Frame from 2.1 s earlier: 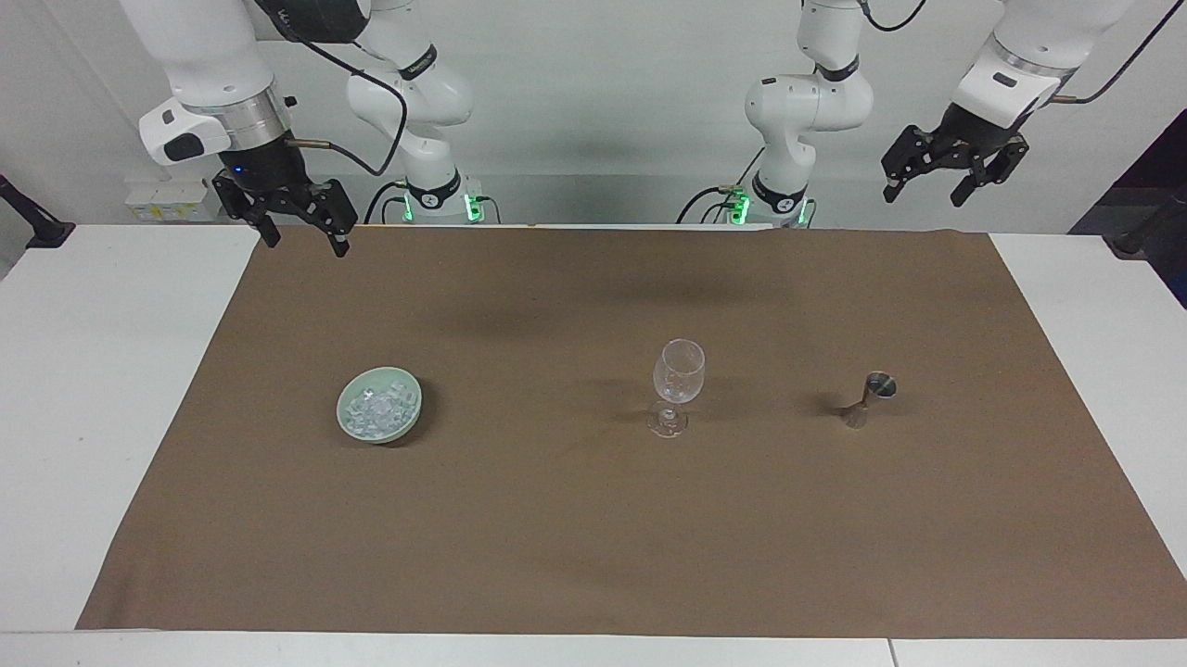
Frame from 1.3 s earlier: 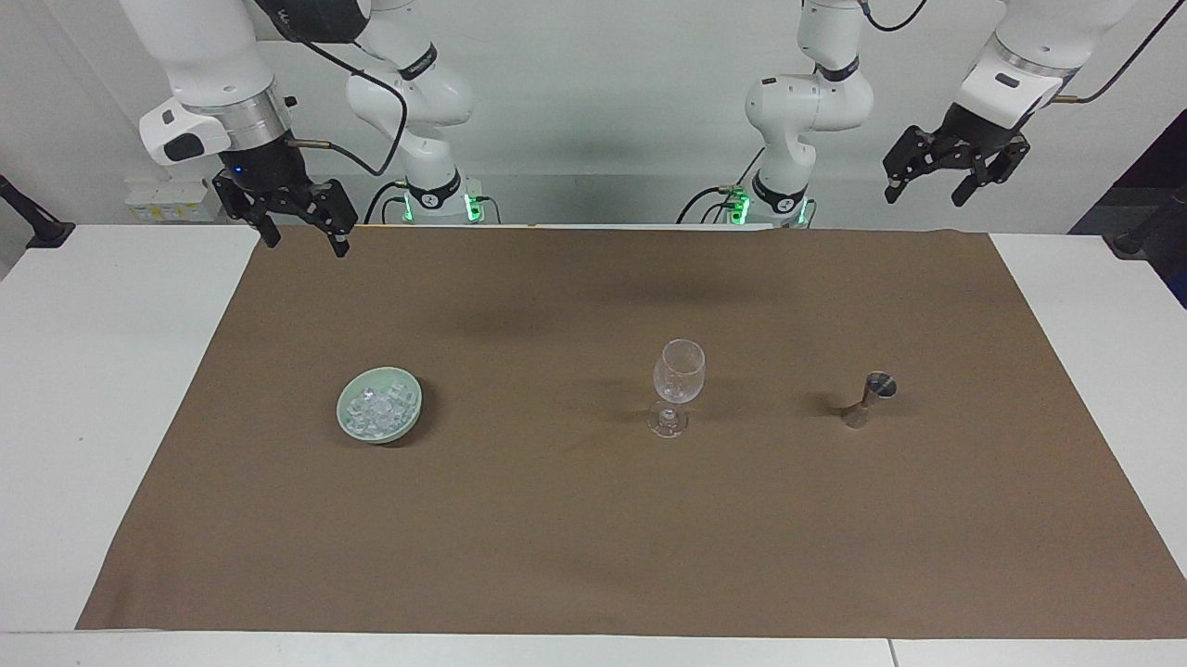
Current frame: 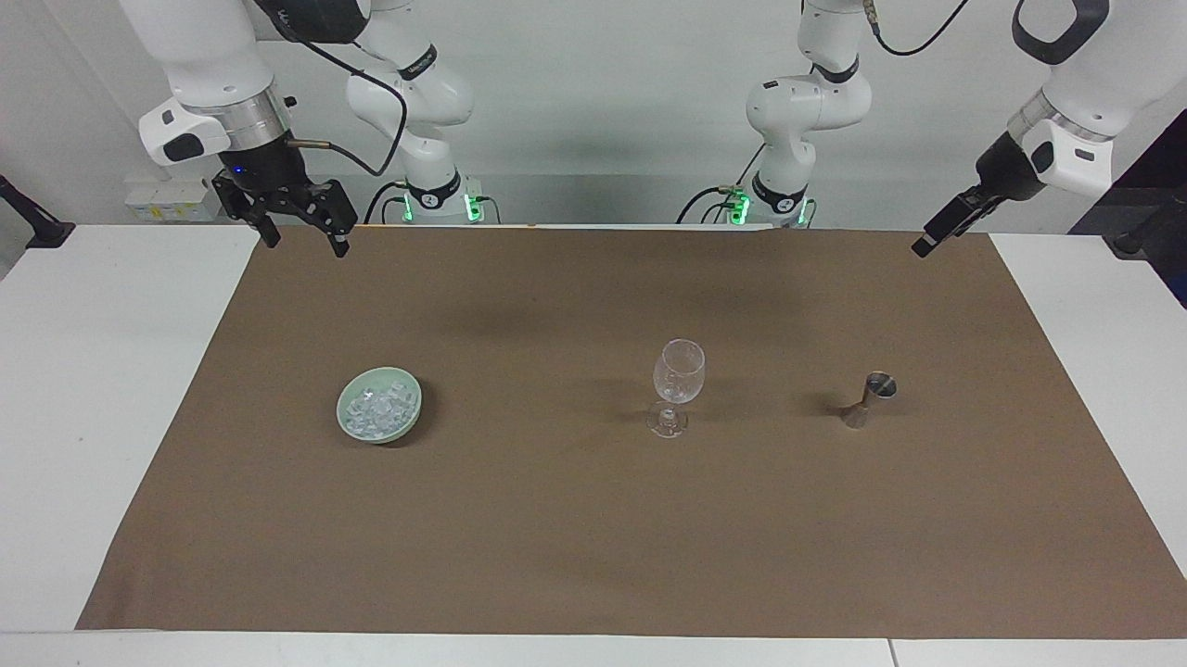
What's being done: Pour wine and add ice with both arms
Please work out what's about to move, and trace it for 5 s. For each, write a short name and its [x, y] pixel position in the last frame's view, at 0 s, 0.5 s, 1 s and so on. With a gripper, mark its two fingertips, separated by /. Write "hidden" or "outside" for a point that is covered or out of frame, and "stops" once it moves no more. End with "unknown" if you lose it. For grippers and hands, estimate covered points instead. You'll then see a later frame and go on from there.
robot's left gripper: [931, 259]/[957, 239] [944, 284]/[958, 258] [980, 320]/[969, 288] [994, 383]/[962, 343] [951, 415]/[917, 372] [915, 420]/[886, 377] [902, 420]/[873, 377] [899, 420]/[870, 377] [893, 422]/[864, 380] stops

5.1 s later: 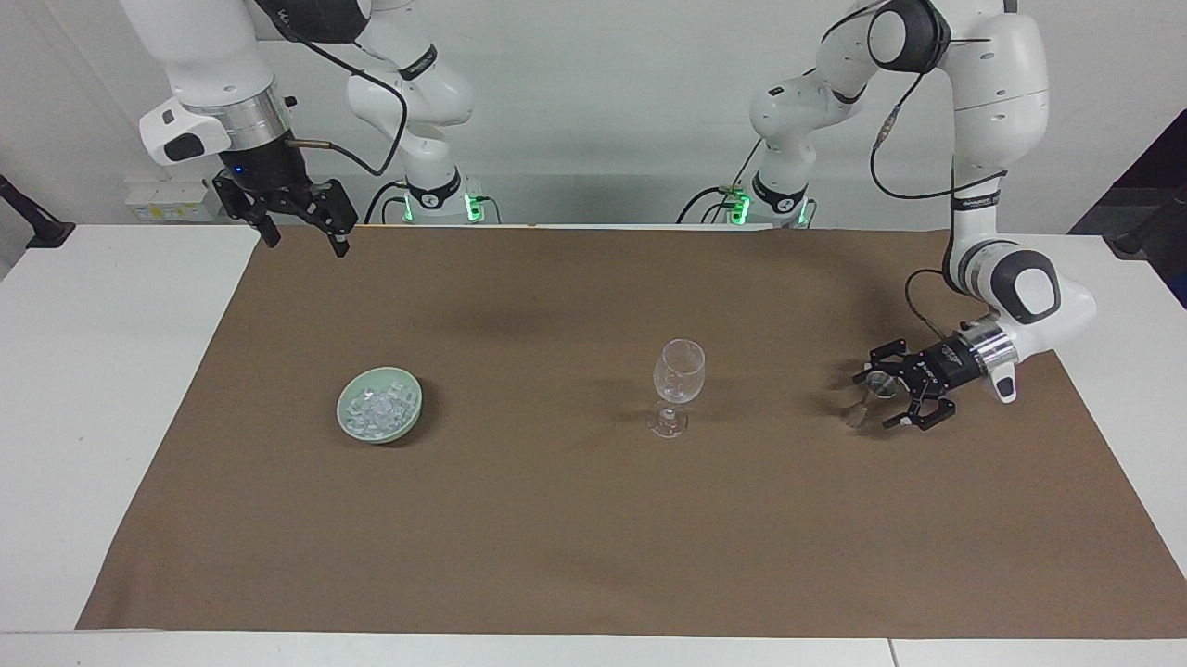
metal jigger: [868, 400] [868, 400] [868, 400] [868, 402] [868, 402] [868, 398] [863, 380] [833, 358] [790, 349] [753, 350] [742, 352]
robot's left gripper: [885, 426]/[856, 386] [877, 423]/[854, 391] [877, 423]/[856, 393] [867, 414]/[860, 404] [866, 414]/[859, 404] [874, 413]/[866, 402] [862, 391]/[854, 379] [824, 365]/[816, 353] [782, 365]/[775, 353] [753, 367]/[747, 355] [742, 370]/[736, 358]

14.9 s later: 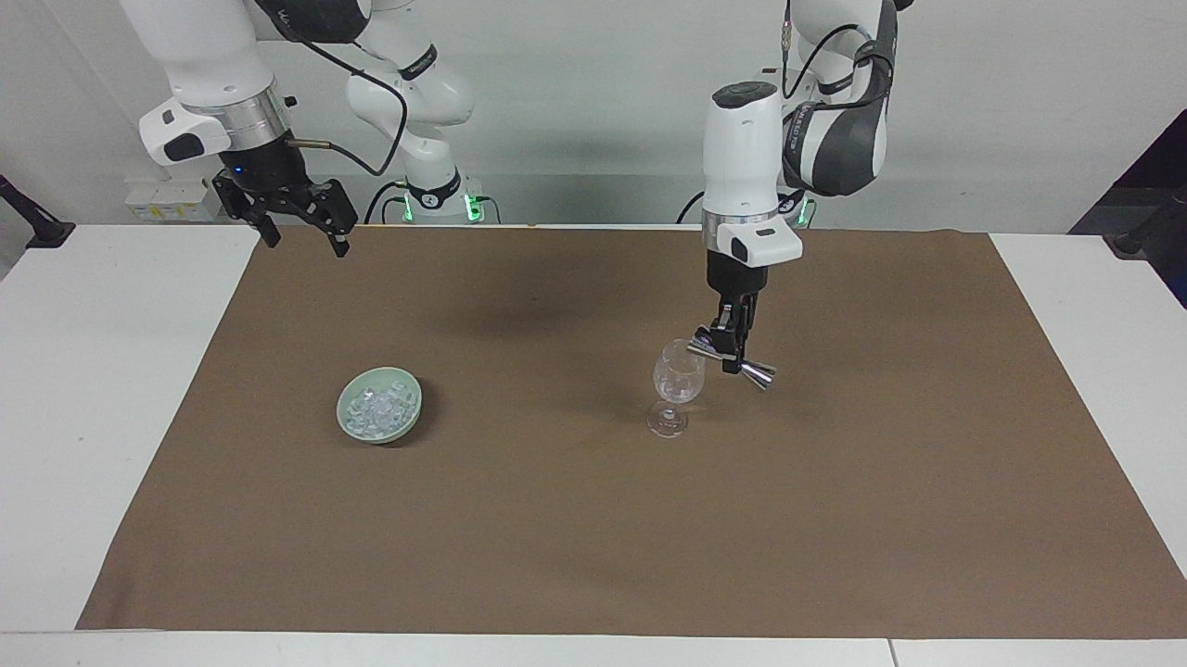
metal jigger: [731, 361] [733, 358] [733, 358] [731, 358] [731, 356] [731, 359] [740, 355] [776, 359] [835, 372] [877, 398] [881, 413]
robot's left gripper: [732, 371]/[736, 364] [732, 370]/[736, 362] [733, 369]/[737, 362] [732, 369]/[736, 361] [732, 367]/[736, 360] [733, 370]/[737, 363] [736, 366]/[737, 357] [777, 374]/[772, 363] [832, 385]/[825, 373] [876, 415]/[866, 404] [888, 434]/[879, 423]
robot's right gripper: [277, 242]/[341, 251] [277, 242]/[341, 251] [277, 242]/[341, 251] [277, 242]/[341, 251] [277, 242]/[341, 251] [277, 242]/[341, 251] [271, 249]/[336, 258] [274, 268]/[340, 273] [308, 319]/[367, 325] [336, 377]/[389, 382] [349, 393]/[395, 395]

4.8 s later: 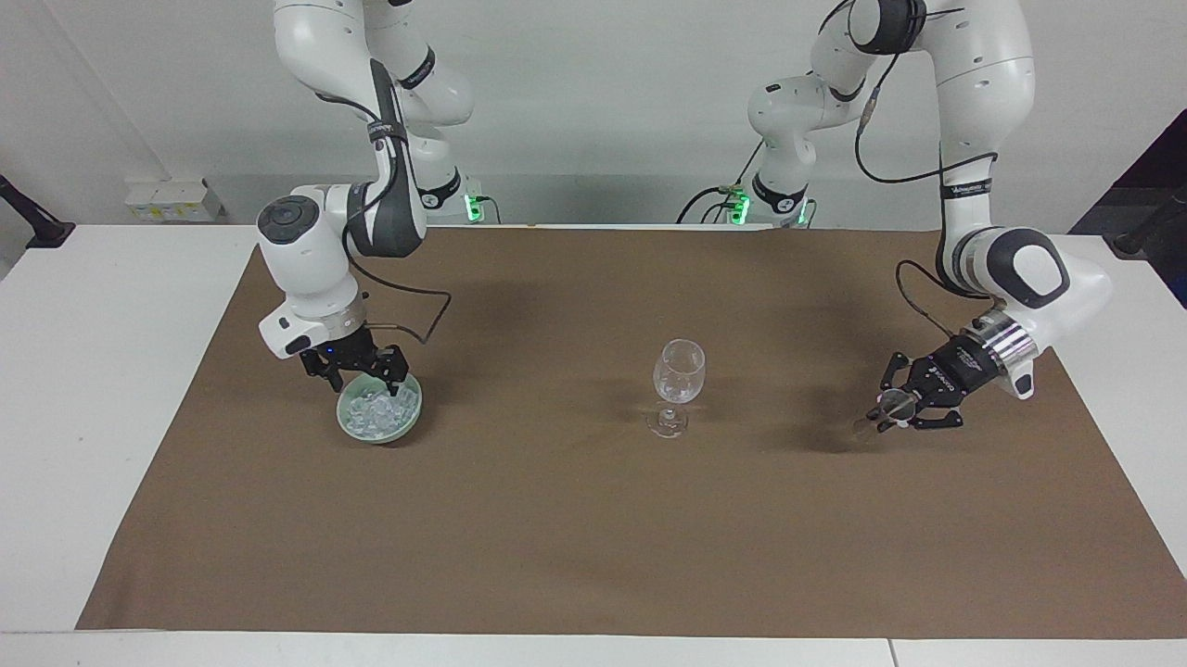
clear ice cube: [378, 406] [378, 406] [378, 406] [377, 407] [367, 408] [354, 360] [408, 335] [505, 317] [602, 310] [664, 317] [681, 333]
robot's left gripper: [882, 430]/[872, 419] [876, 427]/[867, 416] [873, 420]/[865, 410] [869, 416]/[861, 406] [870, 414]/[858, 400] [887, 420]/[853, 379] [918, 396]/[892, 356] [943, 379]/[934, 344] [965, 354]/[991, 335] [944, 330]/[999, 326] [928, 273]/[989, 273]
robot's right gripper: [342, 388]/[393, 392] [357, 403]/[400, 404] [373, 407]/[393, 408] [376, 409]/[388, 409] [364, 413]/[377, 414] [348, 366]/[362, 366] [402, 335]/[417, 336] [504, 317]/[518, 317] [600, 310]/[614, 311] [660, 320]/[674, 321] [676, 336]/[691, 337]

